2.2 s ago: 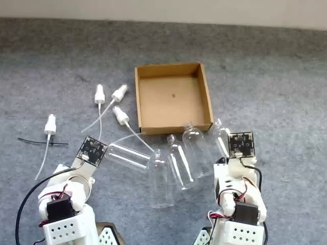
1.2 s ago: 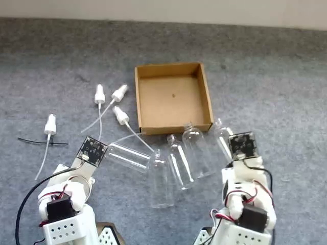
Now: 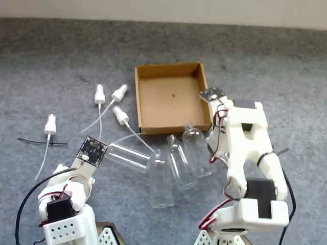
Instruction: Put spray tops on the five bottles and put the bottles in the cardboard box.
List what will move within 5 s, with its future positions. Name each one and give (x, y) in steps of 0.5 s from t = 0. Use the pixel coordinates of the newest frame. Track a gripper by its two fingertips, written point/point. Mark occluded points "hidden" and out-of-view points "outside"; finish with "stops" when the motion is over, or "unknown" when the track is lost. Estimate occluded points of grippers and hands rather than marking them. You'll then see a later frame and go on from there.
left gripper: (88, 159)/(91, 161) (88, 159)/(91, 161) (88, 159)/(91, 161) (88, 159)/(91, 161) (88, 159)/(91, 161) (88, 159)/(91, 161) (77, 134)/(88, 136) (64, 102)/(85, 105) (76, 93)/(97, 93) (88, 93)/(101, 93) (74, 71)/(83, 71)
right gripper: (221, 152)/(239, 145) (241, 156)/(259, 152) (262, 161)/(280, 159) (272, 147)/(290, 148) (267, 144)/(285, 145) (257, 146)/(286, 147) (250, 149)/(280, 145) (243, 151)/(273, 142) (237, 151)/(266, 140) (235, 151)/(264, 139) (229, 137)/(253, 126)

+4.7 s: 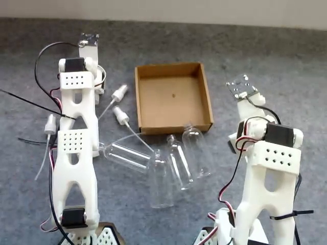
clear plastic bottle: hidden hidden (166, 116) (160, 124) (155, 132) (149, 140) (149, 140) (149, 140) (150, 139) (152, 137) (152, 137)
white spray top with tube: (97, 106) hidden (34, 64) (71, 62) (108, 61) (145, 59) (146, 61) (147, 63) (147, 72) (147, 108) (147, 111)
left gripper: (91, 94)/(100, 94) (62, 55)/(72, 56) (12, 34)/(35, 30) (55, 33)/(77, 31) (97, 33)/(119, 33) (140, 32)/(161, 35) (141, 35)/(162, 39) (143, 39)/(163, 43) (143, 49)/(163, 53) (139, 89)/(156, 93) (123, 75)/(144, 81)
right gripper: (235, 151)/(264, 139) (225, 128)/(246, 118) (144, 105)/(169, 95) (139, 115)/(162, 102) (135, 126)/(156, 110) (130, 136)/(150, 117) (130, 136)/(150, 117) (130, 136)/(150, 117) (131, 136)/(151, 117) (135, 134)/(155, 115) (135, 131)/(156, 114)

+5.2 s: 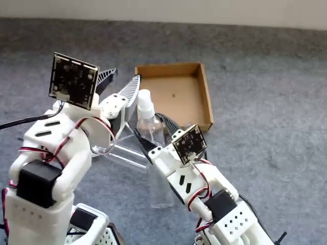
clear plastic bottle: (152, 136) (153, 138) (155, 135) (155, 109) (151, 69) (146, 69) (148, 73) (150, 73) (152, 74) stops
white spray top with tube: (148, 112) (149, 117) (152, 115) (155, 86) (153, 46) (147, 50) (149, 55) (151, 56) (154, 56) stops
left gripper: (117, 70)/(139, 76) (122, 85)/(143, 91) (107, 93)/(130, 99) (75, 106)/(96, 109) (65, 136)/(72, 136) (67, 143)/(72, 143) stops
right gripper: (135, 130)/(156, 114) (136, 131)/(157, 114) (138, 127)/(161, 111) (140, 101)/(164, 88) (138, 59)/(162, 52) (135, 61)/(156, 53) (137, 66)/(158, 58) (139, 68)/(162, 60) (140, 71)/(166, 61) (140, 70)/(169, 59) (138, 57)/(168, 47)

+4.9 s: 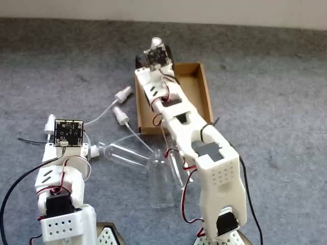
clear plastic bottle: (180, 163) (180, 163) (179, 163) (178, 163) (178, 164) (182, 163) (189, 161) (191, 160) stops
right gripper: (137, 57)/(168, 46) (142, 56)/(171, 47) (152, 75)/(180, 67) (166, 109)/(191, 101) (180, 143)/(202, 135) (207, 154)/(227, 149) (239, 156)/(257, 154) (253, 150)/(271, 150) (250, 142)/(268, 142) (247, 147)/(265, 146) (240, 151)/(267, 148)

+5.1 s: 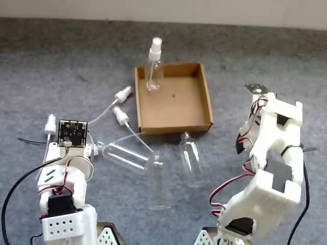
clear plastic bottle: hidden (251, 144) (238, 152) (235, 152) (213, 136) (197, 132) (165, 133) (152, 143) (152, 140) stops
white spray top with tube: (48, 138) (48, 138) (48, 138) (48, 138) (47, 139) hidden (34, 88) (76, 69) (147, 60) (142, 61) (151, 70)
left gripper: (70, 143)/(75, 143) (62, 139)/(68, 140) (37, 114)/(53, 116) (35, 117)/(54, 113) (41, 130)/(57, 127) (21, 102)/(32, 99) (17, 70)/(40, 68) (66, 47)/(93, 44) (143, 37)/(163, 41) (137, 38)/(158, 41) (148, 48)/(169, 52)
right gripper: (239, 152)/(268, 149) (233, 128)/(263, 122) (225, 146)/(245, 137) (221, 145)/(242, 136) (199, 132)/(220, 121) (178, 124)/(202, 112) (143, 125)/(166, 111) (136, 140)/(155, 122) (136, 137)/(156, 119) (138, 136)/(159, 119) (138, 136)/(159, 119)

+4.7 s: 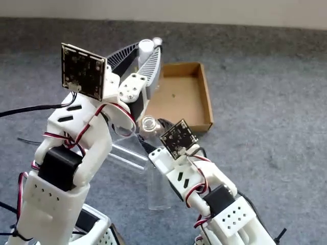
white spray top with tube: (144, 66) (156, 73) (154, 75) (152, 76) (151, 77) (152, 75) (154, 72) (156, 74) (154, 95) (153, 115) (154, 116)
left gripper: (140, 43)/(160, 47) (153, 52)/(174, 56) (150, 53)/(171, 57) (147, 55)/(167, 59) (146, 56)/(165, 60) (148, 53)/(168, 57) (150, 50)/(171, 54) (151, 53)/(172, 57) (147, 77)/(167, 81) (144, 101)/(162, 105) (145, 102)/(164, 106)
right gripper: (138, 136)/(159, 119) (138, 136)/(159, 119) (138, 136)/(159, 119) (138, 136)/(159, 119) (138, 136)/(159, 119) (139, 136)/(159, 120) (139, 136)/(159, 120) (139, 137)/(160, 120) (141, 138)/(161, 119) (143, 140)/(162, 118) (144, 142)/(164, 120)

